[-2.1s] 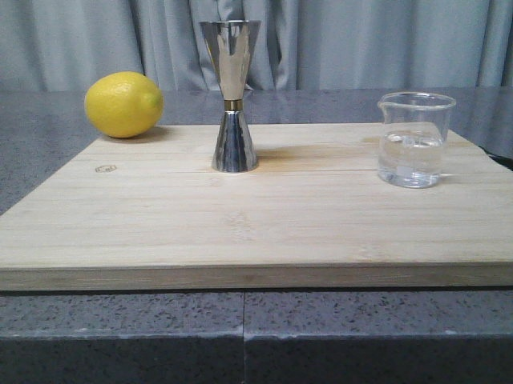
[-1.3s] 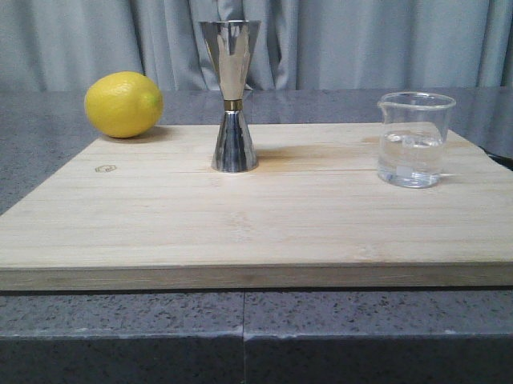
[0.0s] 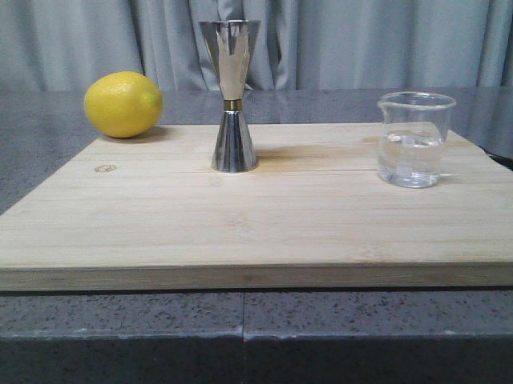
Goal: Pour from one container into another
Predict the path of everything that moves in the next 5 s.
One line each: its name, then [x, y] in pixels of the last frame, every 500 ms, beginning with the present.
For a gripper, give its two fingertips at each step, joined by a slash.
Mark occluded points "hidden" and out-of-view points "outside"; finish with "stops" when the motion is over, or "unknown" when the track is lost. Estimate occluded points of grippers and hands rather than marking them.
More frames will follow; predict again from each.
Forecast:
robot's left gripper: outside outside outside outside outside outside outside [83, 44]/[88, 40] [121, 94]/[128, 93] [217, 86]/[226, 85] [257, 109]/[268, 110]

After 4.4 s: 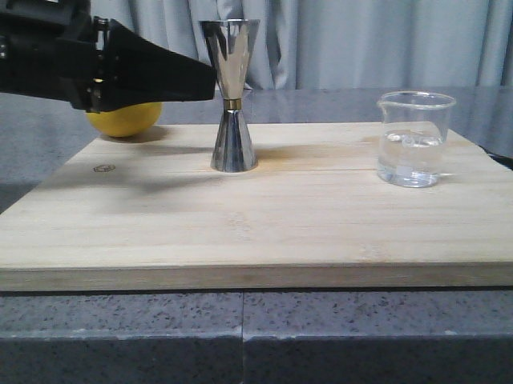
robot's left gripper: [203, 85]/[210, 85] [256, 101]/[267, 101] [258, 111]/[268, 112] stops
robot's right gripper: outside outside outside outside outside outside outside outside [465, 13]/outside [414, 78]/[476, 63] [372, 120]/[431, 108]

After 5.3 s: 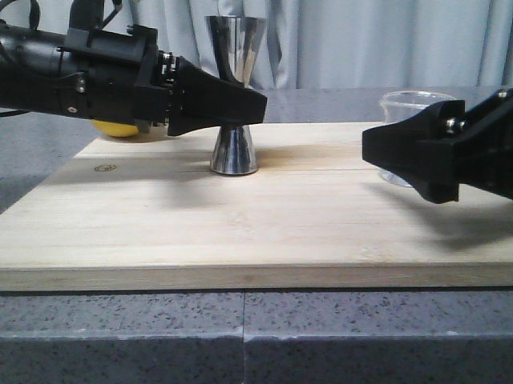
steel double-cone jigger: [235, 94] [235, 94] [235, 94] [235, 94] [235, 94] [235, 94] [235, 94] [235, 94] [238, 91] [246, 84] [256, 74]
small clear glass beaker: [414, 139] [414, 139] [421, 133] [423, 112] [392, 57] [362, 12] [351, 0] hidden hidden hidden hidden
robot's left gripper: [261, 109]/[264, 111] [261, 109]/[264, 111] [261, 109]/[264, 111] [261, 109]/[264, 111] [261, 109]/[264, 111] [261, 109]/[264, 111] [261, 109]/[264, 111] [261, 109]/[264, 111] [261, 109]/[264, 111] [264, 103]/[268, 105] [286, 88]/[290, 90]
robot's right gripper: [368, 140]/[426, 129] [361, 152]/[413, 144] [369, 147]/[406, 141] [378, 123]/[416, 119] [352, 85]/[387, 77] [318, 20]/[350, 8] [301, 5]/outside outside outside outside [292, 6]/outside

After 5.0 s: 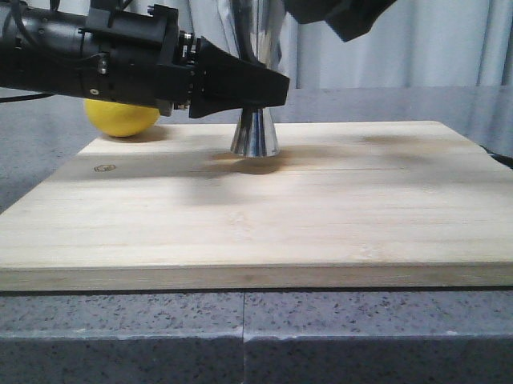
robot's right gripper: [292, 6]/outside [294, 13]/outside [300, 18]/outside [301, 20]/outside [302, 22]/outside [300, 6]/outside [302, 9]/outside stops

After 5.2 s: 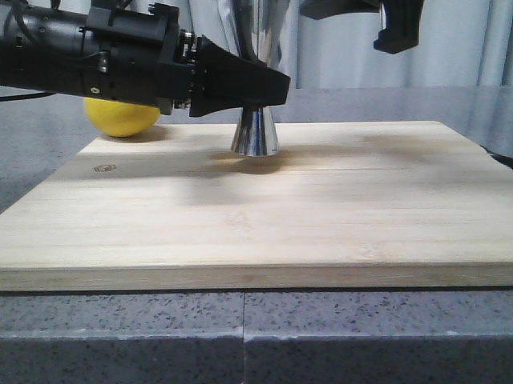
small clear glass beaker: hidden hidden hidden hidden hidden hidden hidden [386, 0] [441, 18] [425, 34] [422, 75]
robot's right gripper: [305, 9]/outside [305, 9]/outside [305, 9]/outside [306, 9]/outside [306, 9]/outside [306, 6]/outside outside [362, 7]/outside [408, 42]/[433, 38] [393, 51]/[417, 44] [390, 96]/[412, 89]

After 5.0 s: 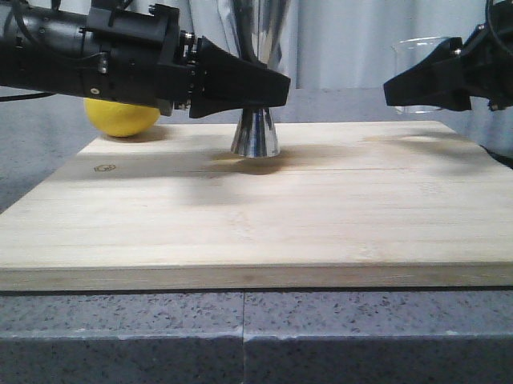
steel double-cone jigger: [258, 74] [258, 74] [258, 75] [258, 75] [258, 75] [259, 89] [259, 94] [254, 95] stops
small clear glass beaker: [422, 75] [423, 108] [424, 109] stops
robot's left gripper: [287, 89]/[290, 90] [287, 89]/[290, 91] [287, 89]/[290, 91] [287, 89]/[290, 91] [287, 89]/[290, 91] [287, 102]/[291, 106] [287, 107]/[290, 111] [286, 103]/[293, 111] [277, 106]/[291, 116] [234, 109]/[246, 122] [56, 28]/[78, 39]
robot's right gripper: [390, 96]/[412, 89] [392, 127]/[414, 120] [390, 127]/[416, 120] [403, 64]/[435, 54] outside outside outside outside outside outside outside

